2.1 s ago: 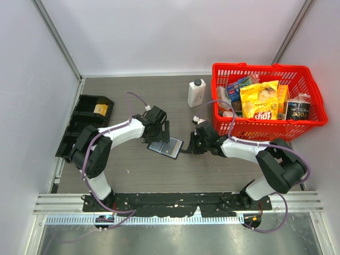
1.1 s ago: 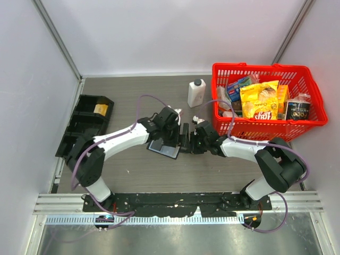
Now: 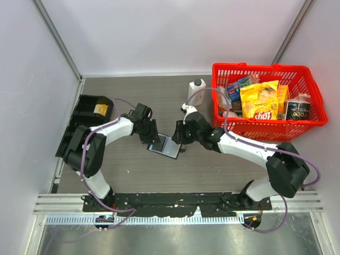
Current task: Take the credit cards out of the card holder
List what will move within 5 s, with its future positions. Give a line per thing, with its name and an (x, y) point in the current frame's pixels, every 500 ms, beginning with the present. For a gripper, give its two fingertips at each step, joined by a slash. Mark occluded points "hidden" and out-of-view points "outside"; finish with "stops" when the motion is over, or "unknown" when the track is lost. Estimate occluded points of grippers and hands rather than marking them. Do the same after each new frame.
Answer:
black card holder with clear sleeves: (165, 146) (166, 146) (166, 147) (168, 147) (170, 147) (170, 148) (169, 146) (169, 147) (171, 150) stops
dark credit card: (158, 143) (159, 143) (158, 144) (160, 146) (162, 147) (161, 148) (160, 147) (160, 148) stops
robot's left gripper: (154, 144)/(160, 142) (153, 148)/(161, 145) (149, 141)/(156, 139) (152, 147)/(156, 146) (154, 150)/(157, 149) (155, 151)/(156, 150) (155, 151)/(155, 151) (155, 151)/(155, 151) (156, 149)/(158, 148) (154, 147)/(161, 144) (155, 143)/(162, 141)
robot's right gripper: (173, 139)/(178, 138) (165, 142)/(169, 142) (163, 140)/(167, 141) (164, 143)/(168, 144) (164, 144)/(167, 146) (165, 146)/(166, 146) (161, 143)/(162, 143) (165, 145)/(165, 145) (168, 149)/(168, 149) (167, 149)/(167, 149) (173, 148)/(174, 148)

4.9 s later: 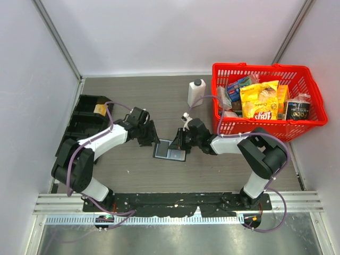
robot's left gripper: (153, 144)/(160, 142) (157, 145)/(164, 143) (158, 146)/(161, 145) (159, 147)/(159, 147) stops
robot's right gripper: (170, 147)/(171, 148) (174, 145)/(179, 146) (164, 144)/(171, 146) (164, 144)/(171, 147) (163, 146)/(168, 148) (162, 145)/(166, 147) (161, 147)/(164, 148) (164, 149)/(165, 149) (165, 150)/(167, 151) (167, 151)/(167, 151) (169, 151)/(170, 151)

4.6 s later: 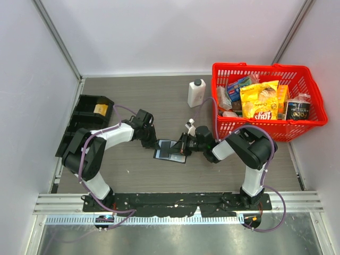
dark credit card: (165, 149) (166, 150) (166, 150) (166, 150) (166, 150) (170, 150) (175, 150) (177, 146) (173, 136) (173, 132) (170, 132)
robot's left gripper: (159, 148)/(160, 148) (157, 147)/(161, 146) (163, 148)/(163, 147) (162, 148)/(162, 148) (162, 148)/(162, 148) (162, 148)/(162, 148) (160, 147)/(160, 147) (153, 137)/(168, 131) (153, 130)/(167, 120) (162, 131)/(173, 122) (169, 127)/(170, 127)
robot's right gripper: (168, 151)/(168, 151) (169, 151)/(170, 152) (170, 151)/(170, 152) (169, 151)/(170, 152) (170, 151)/(171, 151) (174, 152)/(174, 152) (179, 152)/(180, 152) (182, 146)/(182, 146) (179, 139)/(179, 139) stops

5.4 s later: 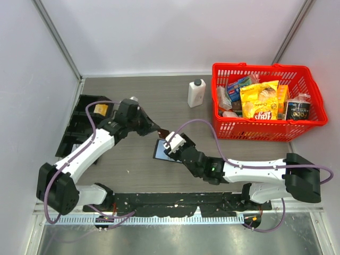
dark credit card: (164, 133) (129, 126) (106, 123) hidden hidden hidden hidden hidden hidden hidden hidden
robot's left gripper: (159, 127)/(159, 127) (122, 123)/(122, 123) (92, 122)/(92, 122) (85, 120)/(85, 120) (88, 119)/(88, 119) (85, 124)/(89, 116) (89, 120)/(98, 107) (144, 127)/(157, 124) (152, 140)/(163, 139) (154, 149)/(162, 148) (157, 151)/(161, 151)
robot's right gripper: (171, 144)/(180, 135) (181, 133)/(196, 128) (181, 140)/(195, 134) (180, 141)/(194, 135) (181, 141)/(194, 135) (181, 141)/(194, 135) (181, 143)/(194, 137) (176, 146)/(188, 143) (174, 151)/(184, 150) (173, 151)/(182, 151) (171, 151)/(180, 151)

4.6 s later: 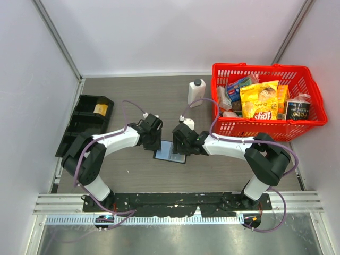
black card holder with clear sleeves: (171, 151) (174, 152) (176, 153) (176, 153) (176, 153) (176, 153) (176, 153) (176, 153) (176, 152) (180, 150) (184, 148)
robot's left gripper: (155, 149)/(161, 149) (159, 152)/(162, 152) (159, 154)/(163, 153) (157, 151)/(164, 150) (159, 154)/(165, 153) (160, 155)/(165, 154) (161, 155)/(165, 154) (161, 155)/(166, 154) (161, 155)/(165, 154) (162, 155)/(166, 154) (158, 156)/(163, 155)
robot's right gripper: (174, 151)/(183, 151) (168, 151)/(177, 151) (162, 151)/(169, 150) (176, 145)/(185, 145) (180, 152)/(190, 151) (179, 151)/(189, 151) (179, 149)/(189, 149) (177, 151)/(187, 151) (174, 149)/(183, 150) (169, 145)/(175, 146) (162, 149)/(167, 149)

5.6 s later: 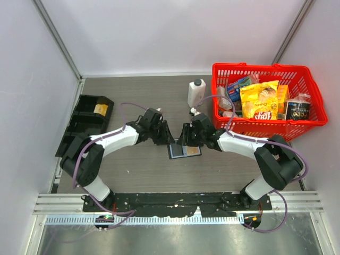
black card holder with clear sleeves: (184, 148) (179, 149) (174, 150) (171, 151) stops
dark credit card: (177, 149) (172, 150) (166, 151) stops
robot's left gripper: (170, 143)/(174, 142) (171, 148)/(172, 147) (161, 151)/(161, 151) (159, 152)/(160, 151) (155, 152)/(155, 152) (154, 152)/(154, 152) (159, 147)/(160, 146) (158, 152)/(158, 152) stops
robot's right gripper: (178, 143)/(183, 143) (176, 148)/(181, 149) (166, 150)/(170, 150) (162, 150)/(165, 150) (162, 151)/(164, 151) (165, 152)/(165, 152) (167, 152)/(167, 152) (168, 152)/(168, 152) (169, 149)/(170, 149) stops

